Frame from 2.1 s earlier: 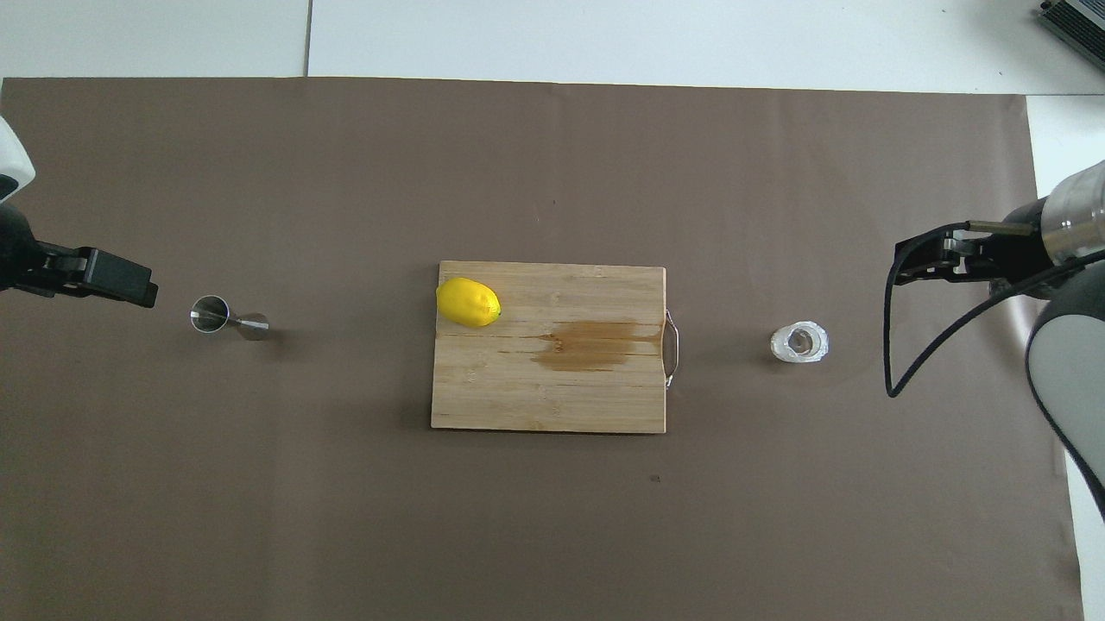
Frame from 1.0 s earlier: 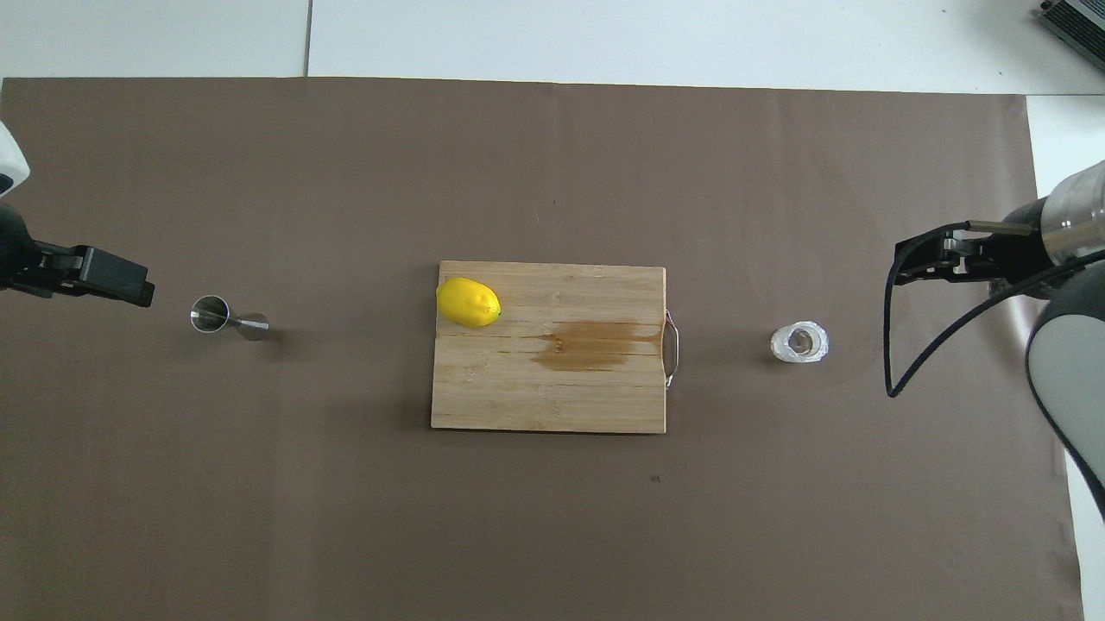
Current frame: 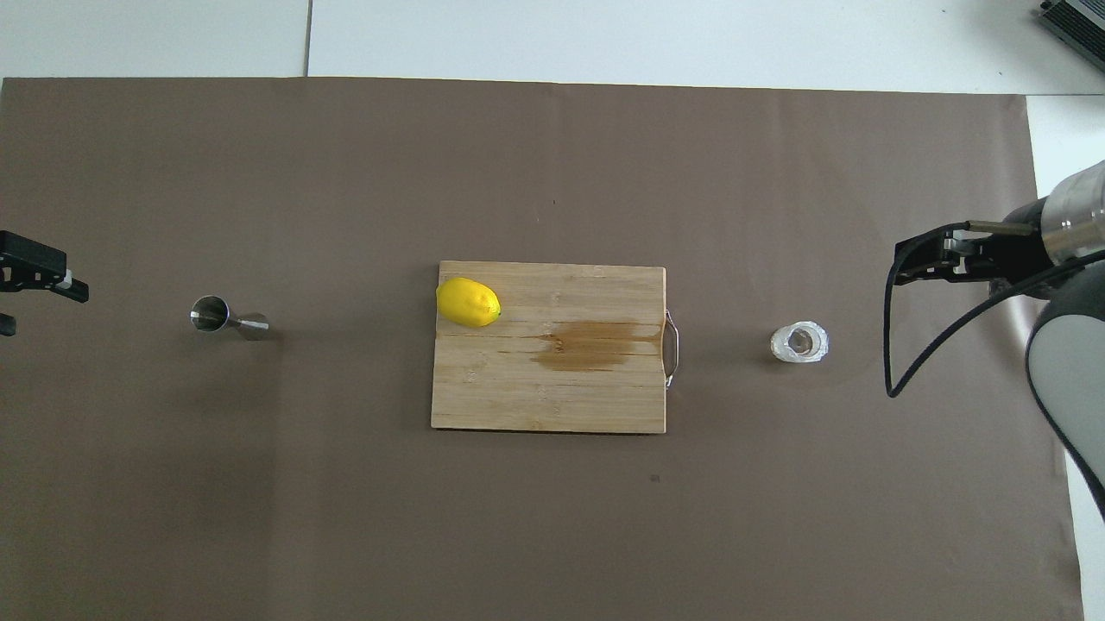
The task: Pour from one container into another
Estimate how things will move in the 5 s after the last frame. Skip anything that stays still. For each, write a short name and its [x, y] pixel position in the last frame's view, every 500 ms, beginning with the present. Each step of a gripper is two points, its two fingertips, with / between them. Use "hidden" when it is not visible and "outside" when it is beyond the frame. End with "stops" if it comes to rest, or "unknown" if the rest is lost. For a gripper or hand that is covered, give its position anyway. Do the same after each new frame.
robot's left gripper: [76, 293]/[6, 324] [127, 293]/[83, 340] [162, 273]/[138, 334] [183, 270]/[163, 334] [203, 272]/[188, 338] [214, 284]/[200, 349] [228, 281]/[215, 346] [226, 279]/[215, 344] [226, 280]/[214, 345] [229, 283]/[218, 346] [232, 288]/[222, 343]

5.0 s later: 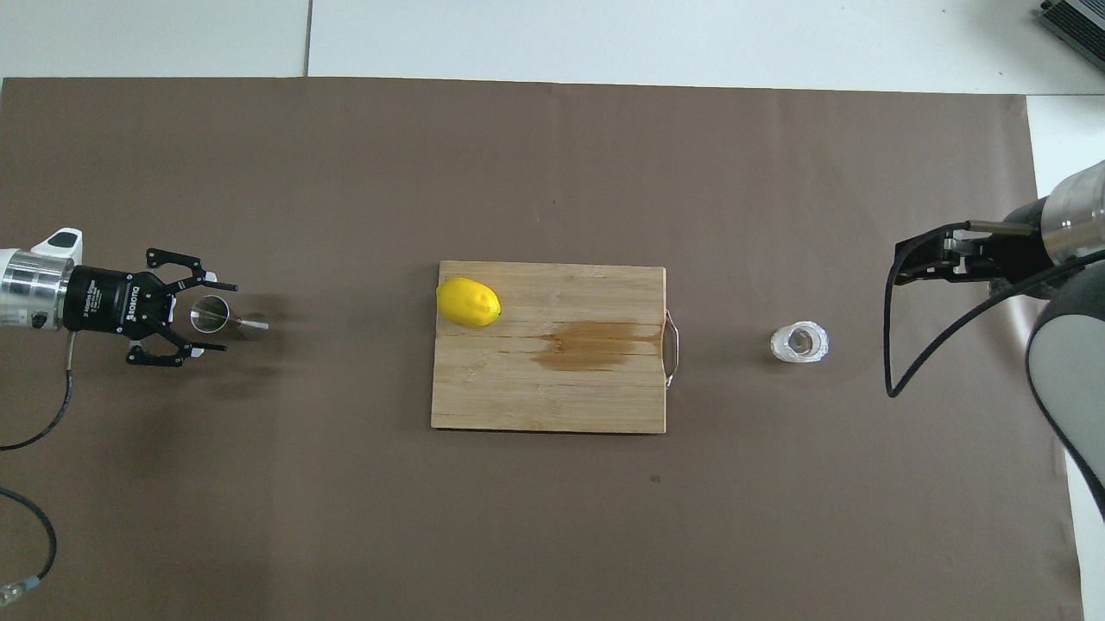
metal jigger: [226, 319] [226, 319] [226, 319] [226, 319] [225, 319] [221, 318] [221, 314] [221, 310] [232, 291] [257, 277] [357, 266]
robot's left gripper: [232, 288]/[222, 343] [231, 291]/[222, 342] [229, 294]/[221, 337] [229, 295]/[222, 338] [230, 299]/[224, 334] [230, 303]/[225, 331] [230, 303]/[225, 330] [234, 294]/[229, 321] [248, 274]/[243, 302] [278, 263]/[273, 288] [397, 240]/[395, 265]

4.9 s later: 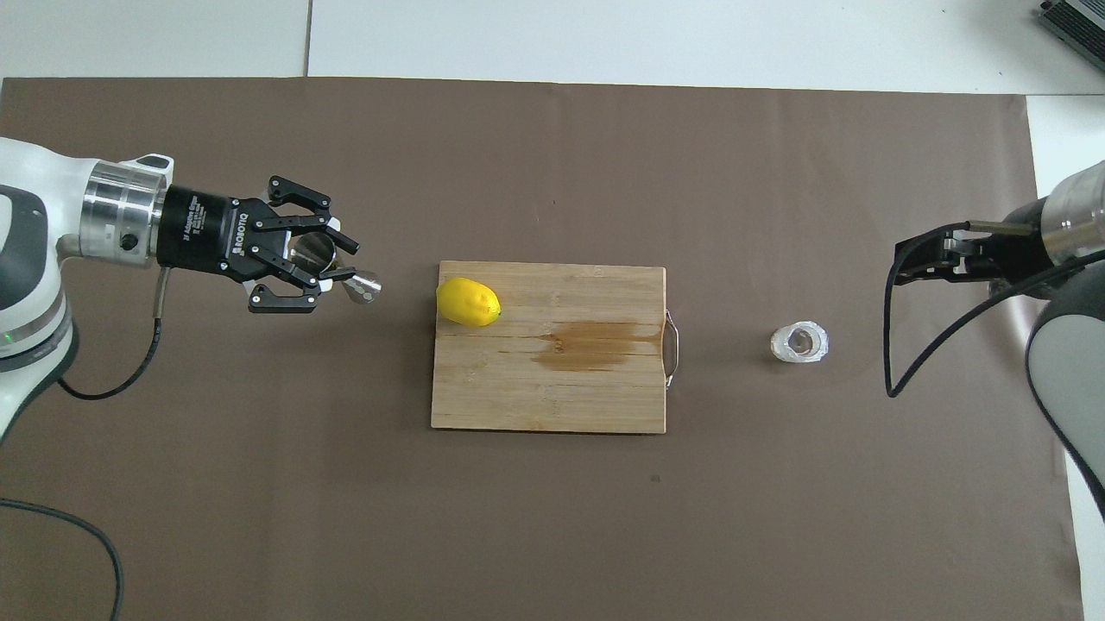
metal jigger: [330, 266] [460, 267] [544, 284] [580, 311] [589, 328] [595, 336] [605, 339] stops
robot's left gripper: [365, 245]/[362, 271] [500, 237]/[501, 262] [574, 266]/[577, 289] [612, 296]/[618, 317] [610, 315]/[616, 337] [614, 319]/[621, 349] [611, 308]/[625, 360] [608, 289]/[629, 354] [596, 265]/[610, 338] [511, 222]/[510, 300] [401, 193]/[392, 271]

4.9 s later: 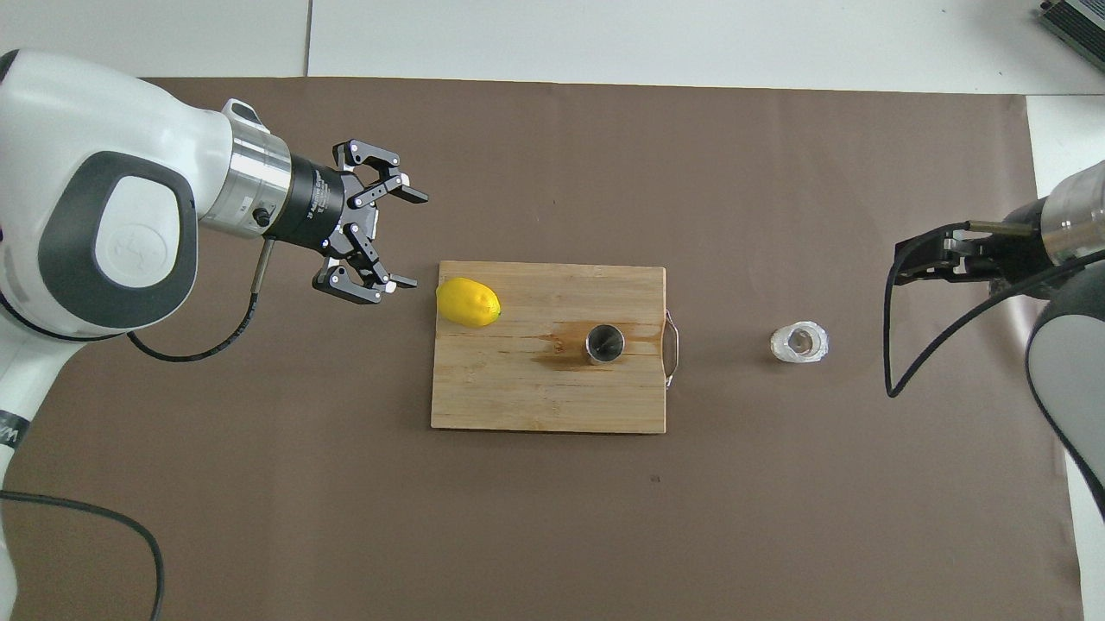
robot's left gripper: [420, 199]/[411, 278] [350, 163]/[342, 241] [277, 120]/[264, 203] [240, 128]/[210, 204] [218, 156]/[160, 216] [206, 220]/[124, 248] [190, 264]/[98, 264] [183, 294]/[87, 293] [174, 291]/[78, 290] [149, 294]/[49, 277] [128, 297]/[28, 283]
robot's right gripper: [991, 288]/[900, 275] [991, 288]/[900, 275] [997, 295]/[906, 281] [1002, 306]/[912, 291] [995, 304]/[906, 294] [955, 302]/[878, 322] [921, 290]/[870, 340] [894, 293]/[864, 352] [861, 299]/[855, 363] [823, 311]/[831, 371] [805, 317]/[812, 376]

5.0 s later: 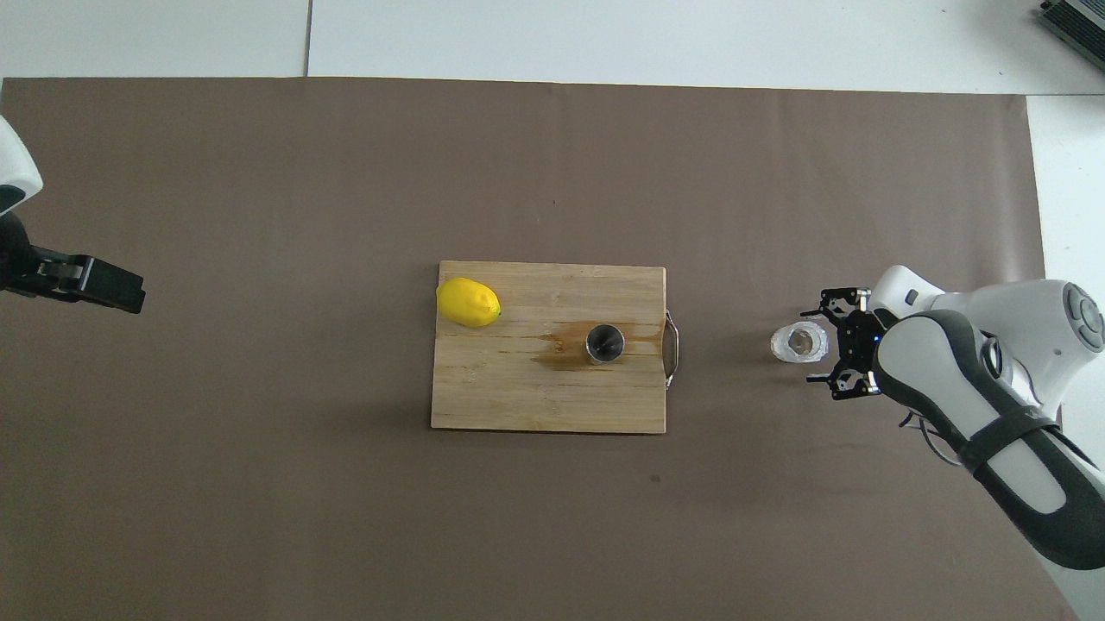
small clear textured glass: [799, 342] [799, 342] [799, 342] [796, 343] [796, 337] [768, 318] [730, 309] [703, 309] [676, 309] [660, 314] hidden
robot's right gripper: [804, 317]/[811, 375] [796, 315]/[803, 374] [787, 317]/[793, 372] [782, 328]/[785, 360] [782, 321]/[785, 353] [754, 304]/[755, 337] [714, 290]/[712, 325] [682, 287]/[679, 324] [671, 292]/[669, 330] [663, 295]/[663, 334] [649, 292]/[653, 331]

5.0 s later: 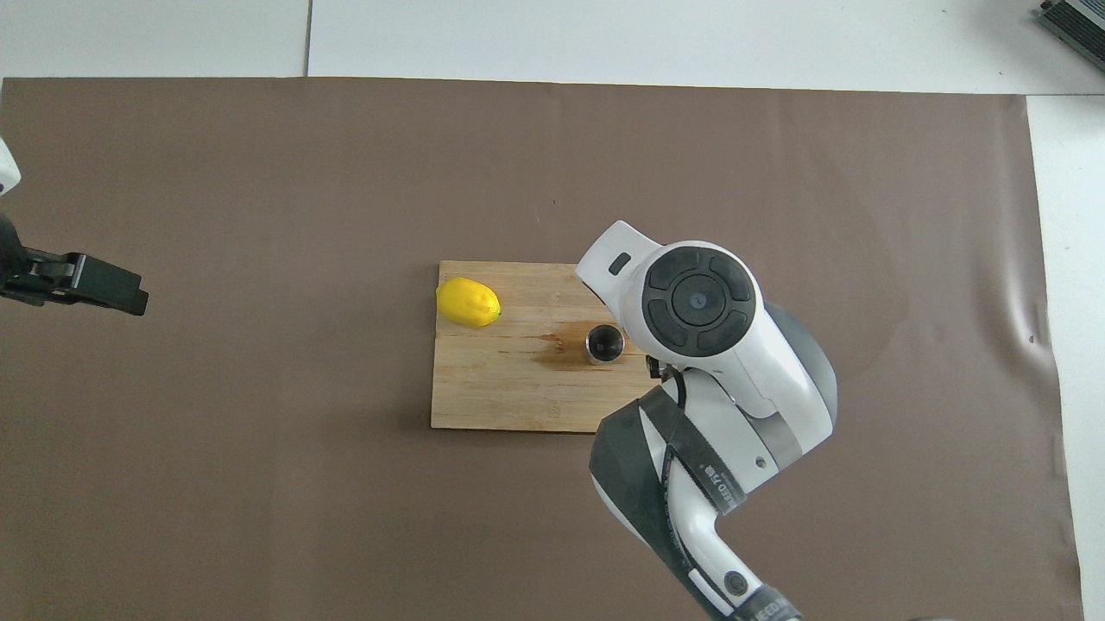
small clear textured glass: hidden hidden [654, 309] [656, 314] [655, 320] [648, 326] [652, 323] [646, 328] stops
robot's right gripper: [650, 292]/[653, 331] [643, 286]/[650, 324] [640, 290]/[650, 327] [642, 295]/[655, 331] [642, 301]/[658, 336] [634, 306]/[654, 339] [642, 303]/[663, 334] [635, 309]/[658, 340] [634, 309]/[658, 339] [631, 306]/[656, 336] [631, 299]/[657, 328]

